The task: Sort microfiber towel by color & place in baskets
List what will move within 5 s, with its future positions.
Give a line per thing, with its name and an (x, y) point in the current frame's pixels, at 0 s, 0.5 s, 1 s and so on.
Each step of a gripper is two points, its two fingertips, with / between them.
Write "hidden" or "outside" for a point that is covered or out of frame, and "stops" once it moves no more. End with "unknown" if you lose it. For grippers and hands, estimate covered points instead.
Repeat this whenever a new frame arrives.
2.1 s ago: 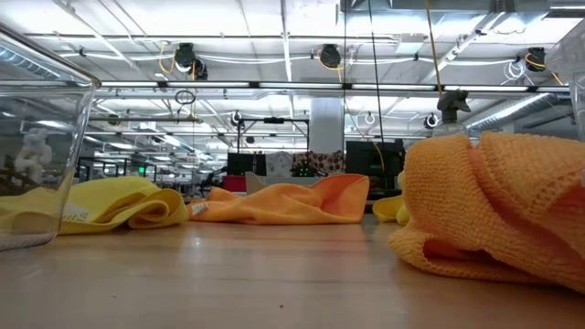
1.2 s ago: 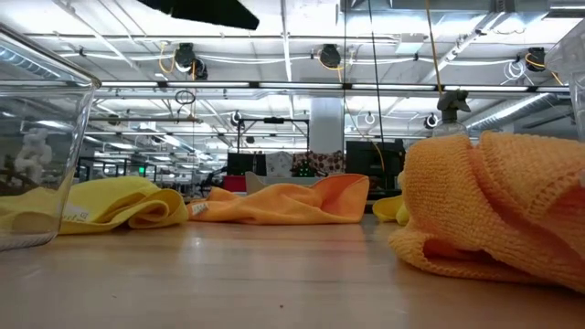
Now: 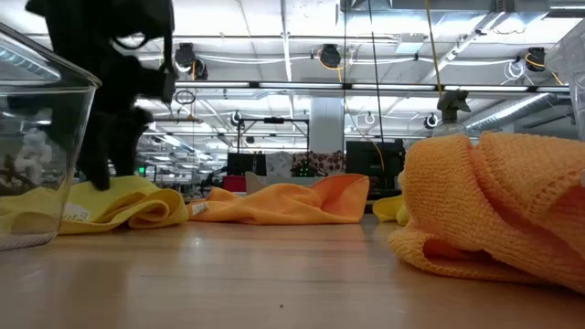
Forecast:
yellow towel with white tag: (91, 207) (119, 204) (146, 202) (197, 154) (208, 107) (198, 90) (172, 73) (187, 76) (256, 82) (279, 92) (257, 82)
robot's left gripper: (126, 181)/(99, 187) (126, 222)/(108, 228) (159, 210)/(158, 210) (214, 101)/(214, 101) (209, 61)/(209, 60) (210, 5)/(209, 3) outside outside outside outside outside
robot's right gripper: outside outside outside outside (215, 45)/(227, 39) (228, 50)/(253, 32) (196, 28)/(217, 21) (200, 18)/(202, 17) (278, 25)/(279, 25) (284, 29)/(284, 29) (277, 32)/(278, 33)

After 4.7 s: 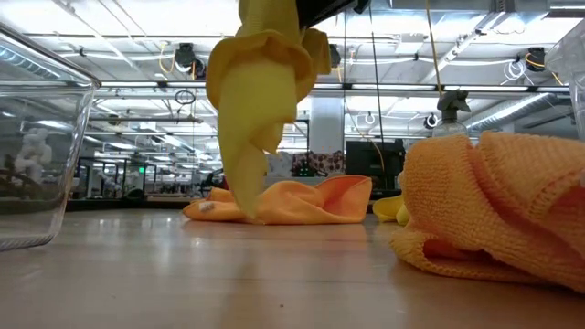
yellow towel with white tag: (263, 84) (253, 81) (251, 86) (264, 85) (271, 63) (281, 30) (296, 4) (309, 3) (296, 3) (282, 0) (280, 0)
robot's left gripper: outside outside (272, 7)/(271, 6) (260, 21)/(253, 27) outside outside outside outside outside outside outside
robot's right gripper: (279, 34)/(280, 34) (276, 29)/(276, 29) (280, 22)/(281, 23) (286, 8)/(287, 9) (288, 7)/(290, 8) outside outside outside outside outside outside

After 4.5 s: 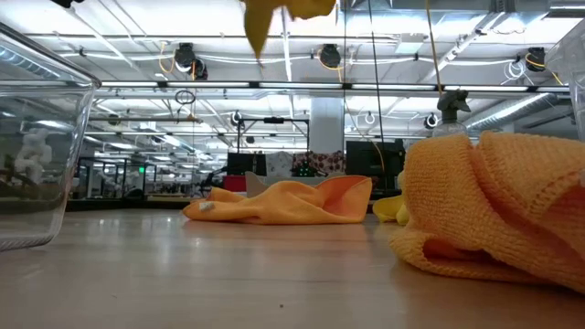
yellow towel with white tag: (282, 0) (280, 0) (278, 0) (278, 1) (283, 7) (274, 18) (280, 84) (287, 151) (282, 171) (282, 170) (289, 170)
robot's left gripper: outside outside outside outside outside outside outside outside (197, 28)/(187, 27) (201, 57)/(191, 57) (202, 52)/(191, 51)
robot's right gripper: outside outside outside outside outside outside (284, 67)/(285, 66) (288, 143)/(290, 143) (281, 176)/(284, 175) (283, 166)/(293, 164) (306, 162)/(314, 159)

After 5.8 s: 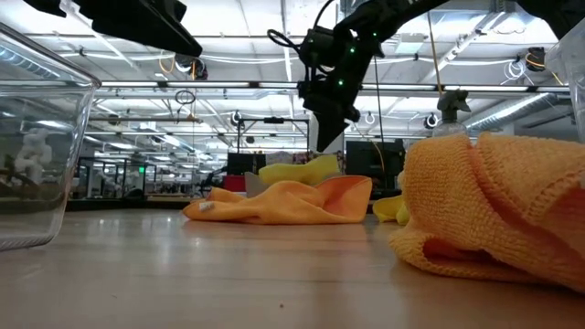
plain yellow towel: (422, 207) (422, 207) (422, 207) (422, 207) (422, 207) (422, 207) (423, 207) (423, 207) (421, 203) (419, 198) (397, 102)
robot's left gripper: (197, 51)/(185, 48) (198, 50)/(186, 48) (194, 55)/(182, 54) (191, 61)/(178, 60) (196, 54)/(184, 53) (202, 45)/(190, 43) (201, 45)/(190, 43) (201, 45)/(190, 42) (204, 40)/(193, 37) (218, 8)/outside outside
robot's right gripper: (317, 149)/(317, 149) (307, 181)/(307, 181) (308, 150)/(308, 150) (315, 178)/(315, 178) (304, 137)/(304, 137) (341, 117)/(341, 117) (384, 125)/(385, 124) (457, 188)/(457, 180) (495, 245)/(495, 236) (461, 210)/(461, 210) (412, 95)/(412, 95)

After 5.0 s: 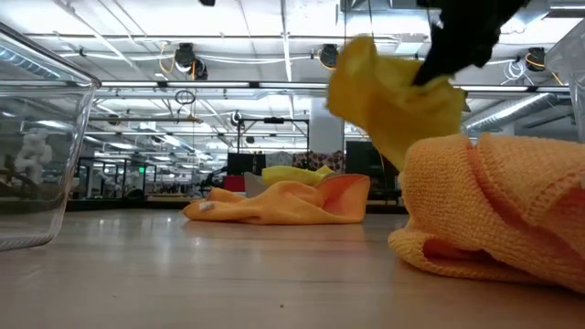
plain yellow towel: (397, 102) (395, 78) (388, 85) (381, 91) (373, 98) (360, 102) (336, 91) (337, 105) (322, 101) (302, 92) (295, 106)
robot's left gripper: outside outside (318, 2)/outside (318, 11)/outside (326, 36)/(333, 19) (333, 20)/(343, 7) (336, 47)/(342, 36) (323, 77)/(330, 76) (320, 83)/(324, 86) (297, 68)/(298, 68) (283, 102)/(283, 102)
robot's right gripper: (412, 95)/(412, 95) (411, 60)/(411, 60) (404, 75)/(404, 75) (397, 71)/(397, 71) (384, 72)/(384, 72) (369, 65)/(369, 65) (342, 49)/(342, 49) (337, 56)/(337, 56) (332, 50)/(331, 49) (350, 65)/(352, 58) (381, 80)/(382, 75)

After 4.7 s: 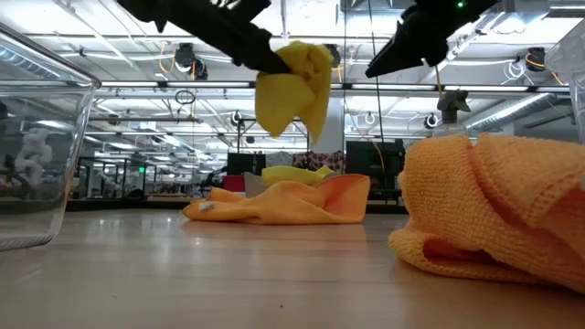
plain yellow towel: (294, 89) (296, 118) (297, 147) (296, 154) (292, 159) (292, 162) (292, 164) (292, 166) stops
robot's left gripper: (288, 70)/(288, 70) (287, 110)/(287, 110) (291, 142)/(292, 142) (290, 144)/(291, 145) (290, 141)/(293, 146) (270, 115)/(273, 123) (274, 143)/(275, 146) (264, 165)/(266, 168) (278, 143)/(280, 145) (286, 138)/(288, 140) (276, 167)/(278, 168)
robot's right gripper: (364, 72)/(367, 66) (377, 74)/(378, 70) (367, 67)/(371, 65) (310, 88)/(311, 88) (298, 139)/(298, 139) (300, 150)/(300, 150) (313, 165)/(313, 165) (306, 153)/(306, 153) (310, 174)/(310, 174) (310, 185)/(310, 185) (306, 149)/(306, 149)

